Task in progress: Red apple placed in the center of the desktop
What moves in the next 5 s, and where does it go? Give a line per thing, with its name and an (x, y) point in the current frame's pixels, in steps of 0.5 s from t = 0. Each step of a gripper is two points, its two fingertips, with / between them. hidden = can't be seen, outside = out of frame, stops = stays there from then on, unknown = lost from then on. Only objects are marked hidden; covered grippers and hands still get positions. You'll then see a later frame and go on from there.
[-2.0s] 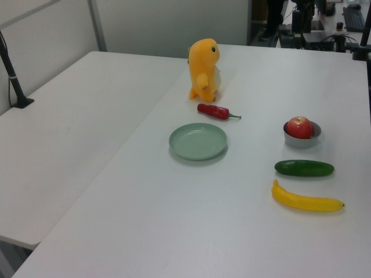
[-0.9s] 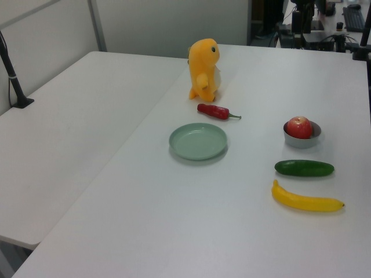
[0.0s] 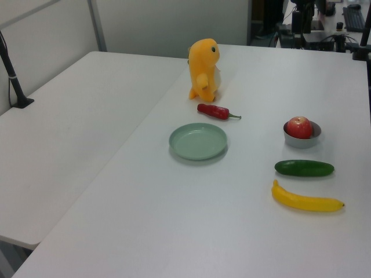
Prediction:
gripper: (308, 34)/(299, 46) (307, 35)/(299, 46) (310, 45)/(303, 57) (312, 68)/(314, 80) (310, 90)/(315, 103) (305, 102)/(310, 116) (299, 114)/(304, 129) (299, 117)/(303, 131) (299, 119)/(303, 132) (299, 122)/(303, 133) (301, 119)/(305, 130)

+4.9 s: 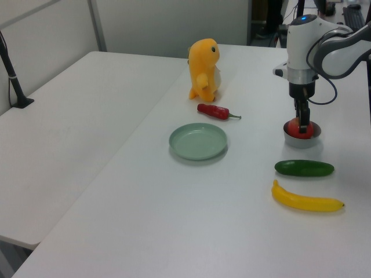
red apple: (301, 129) (303, 111) (291, 88) (271, 89) (252, 101) (239, 114) (232, 122) stops
gripper: (300, 122)/(303, 133) (302, 103)/(305, 114) (294, 79)/(294, 89) (278, 81)/(274, 91) (255, 93)/(249, 103) (244, 108)/(237, 117) (238, 115)/(231, 125) (239, 114)/(231, 125) (239, 111)/(230, 123) (249, 88)/(240, 100) (281, 54)/(272, 65)

